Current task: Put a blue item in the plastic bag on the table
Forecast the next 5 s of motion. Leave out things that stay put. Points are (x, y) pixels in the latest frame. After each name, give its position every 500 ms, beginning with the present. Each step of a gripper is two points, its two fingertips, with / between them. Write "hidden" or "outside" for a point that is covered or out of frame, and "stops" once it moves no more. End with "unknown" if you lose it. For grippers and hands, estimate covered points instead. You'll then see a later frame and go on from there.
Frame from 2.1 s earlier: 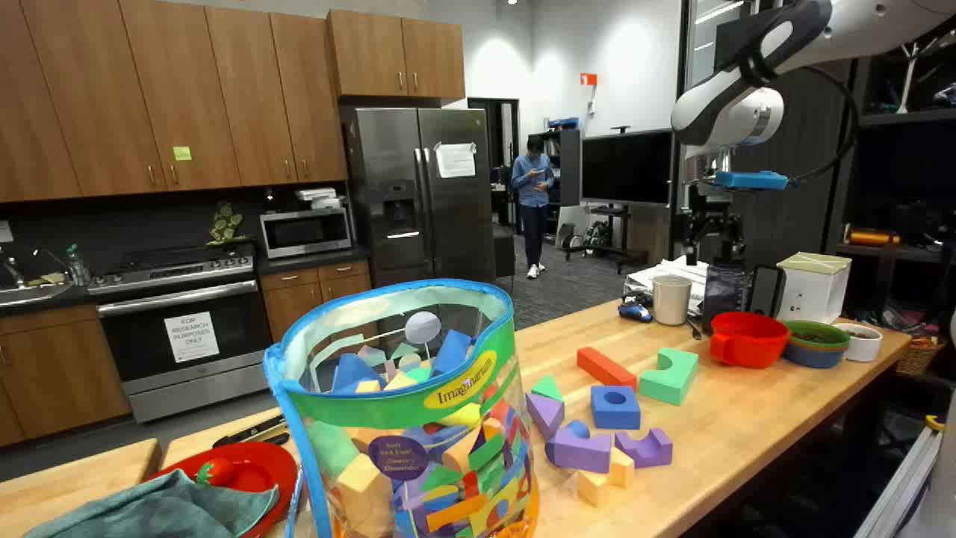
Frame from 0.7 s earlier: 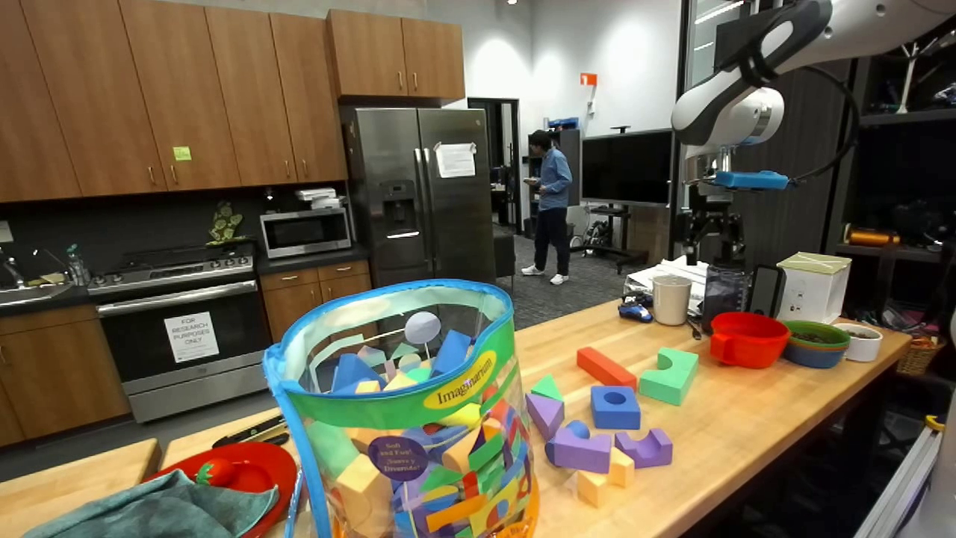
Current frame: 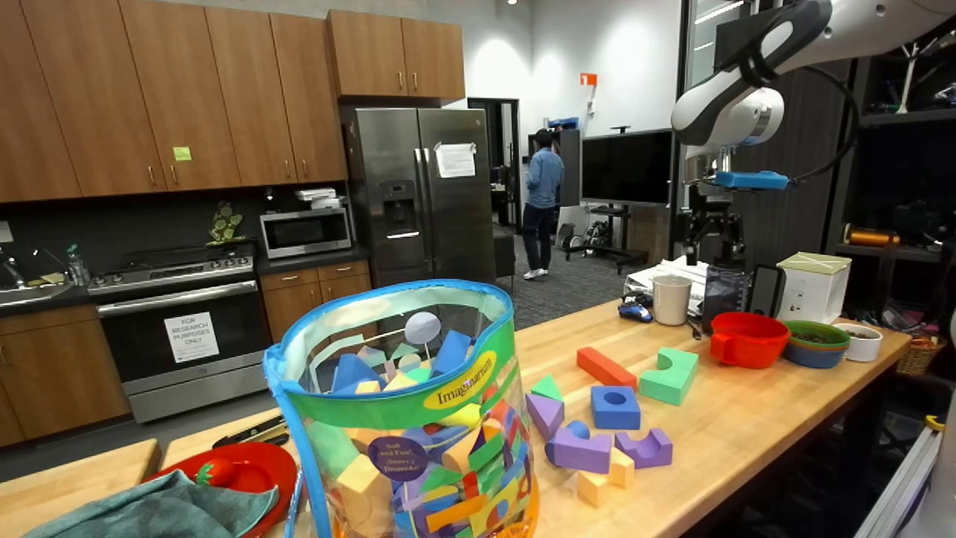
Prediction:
gripper: (725, 264)/(693, 266) (725, 264)/(693, 266) (723, 266)/(691, 268) (677, 276)/(651, 282) (610, 257)/(592, 265) (585, 248)/(572, 256) (546, 275)/(538, 285) (522, 317)/(519, 330) (525, 321)/(523, 334) stops

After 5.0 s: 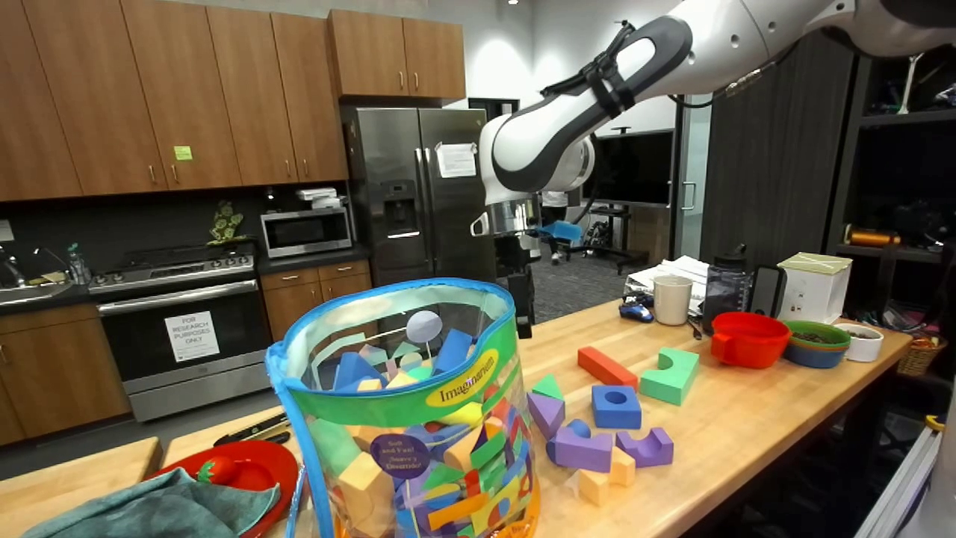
gripper: (529, 325)/(526, 338) (516, 290)/(516, 303) (477, 243)/(480, 256) (435, 234)/(443, 250) (409, 240)/(420, 258) (411, 246)/(423, 263) (410, 200)/(424, 216) (413, 164)/(424, 179) (425, 175)/(435, 183) (416, 207)/(426, 205) (403, 230)/(411, 225)

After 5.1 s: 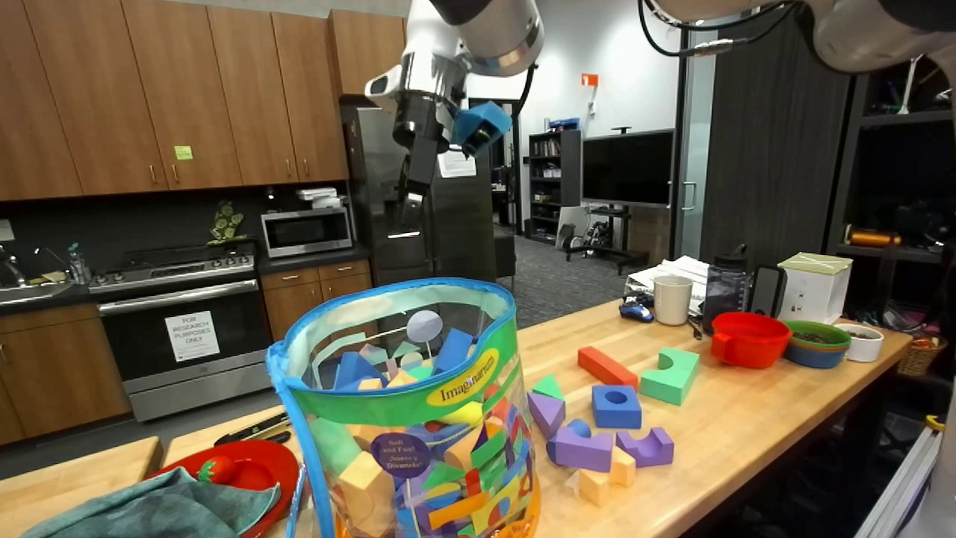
gripper: (402, 233)/(409, 229) (409, 274)/(414, 280) (434, 315)/(441, 331) (450, 333)/(466, 355) (450, 332)/(467, 355) (428, 327)/(451, 352) (411, 342)/(439, 368) (397, 359)/(427, 388) (410, 342)/(443, 368) (447, 348)/(482, 369) (455, 349)/(488, 370)

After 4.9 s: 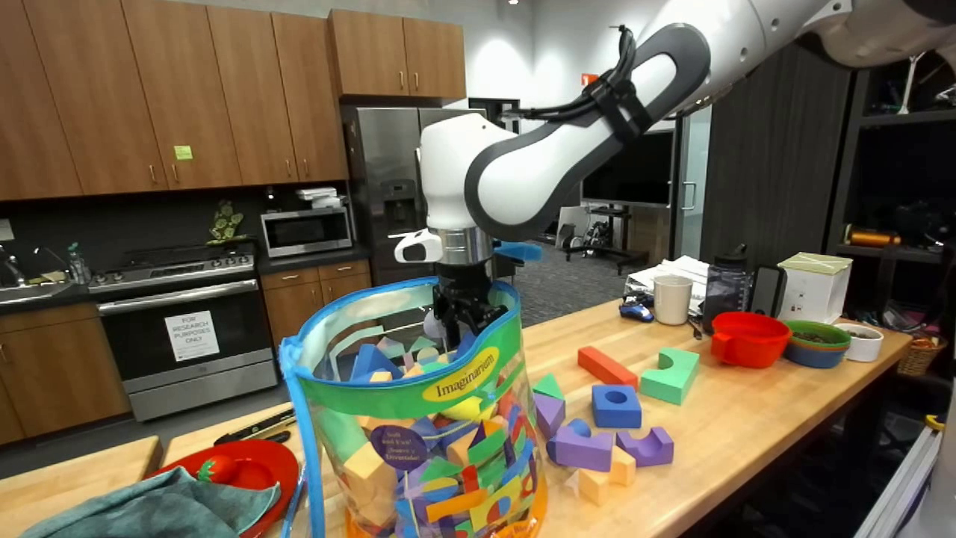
blue rectangular foam block: (466, 360) (466, 364) (462, 360) (443, 325) (422, 282) (420, 248) (457, 235) (494, 222) (566, 280) (588, 340) (589, 366)
clear plastic bag of foam blocks: (420, 418) (423, 417) (423, 415) (426, 410) (424, 400) stops
gripper: (456, 347)/(491, 368) (456, 355)/(477, 372) (454, 351)/(471, 365) (432, 307)/(445, 319) (418, 256)/(429, 268) (417, 219)/(428, 232) (428, 185)/(439, 198) (490, 190)/(500, 201) (572, 255)/(583, 265) (596, 322)/(606, 333) (594, 341)/(603, 354)

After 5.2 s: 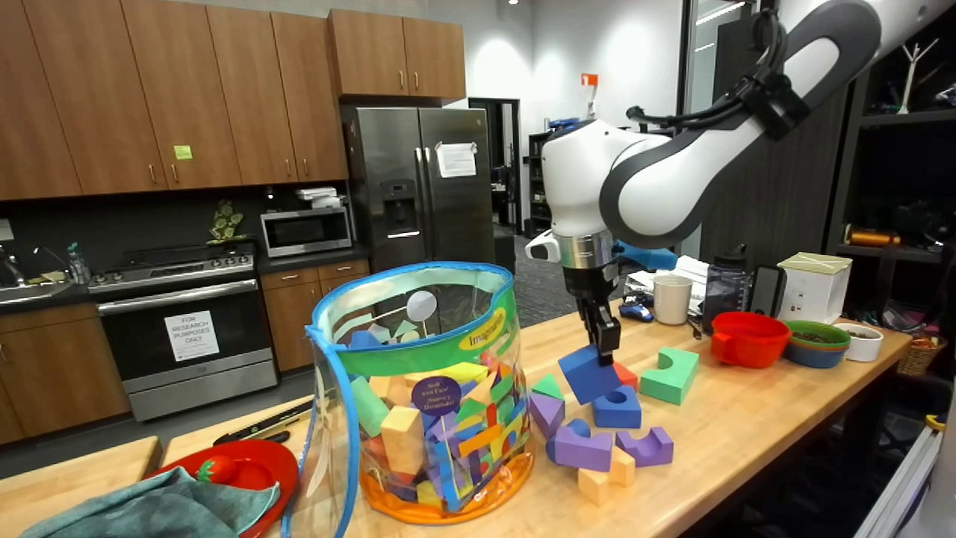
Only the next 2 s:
blue rectangular foam block: (589, 374) (581, 387) (583, 392) (597, 411) (605, 423)
gripper: (596, 349)/(605, 363) (589, 364)/(597, 379) (581, 359)/(595, 385) (574, 345)/(591, 379) (551, 303)/(563, 334)

